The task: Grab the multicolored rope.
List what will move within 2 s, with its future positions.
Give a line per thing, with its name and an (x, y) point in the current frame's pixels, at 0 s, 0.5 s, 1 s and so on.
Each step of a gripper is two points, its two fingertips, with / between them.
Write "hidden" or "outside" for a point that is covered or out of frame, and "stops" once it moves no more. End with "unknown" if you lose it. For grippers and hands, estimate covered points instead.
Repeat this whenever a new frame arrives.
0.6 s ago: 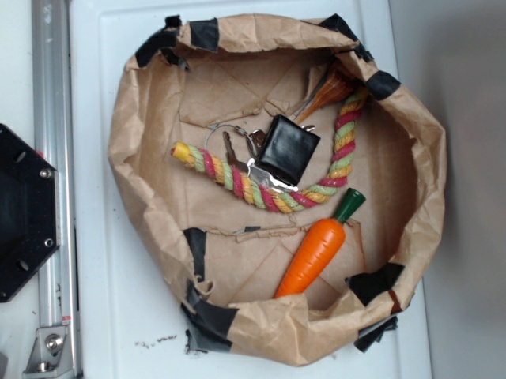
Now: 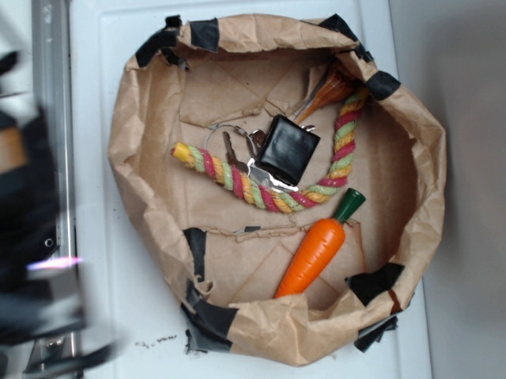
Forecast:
robot gripper: (120, 344)/(84, 317) (216, 271)/(179, 242) (312, 198)/(274, 166) (354, 166)/(319, 139) (360, 162)/(330, 144)

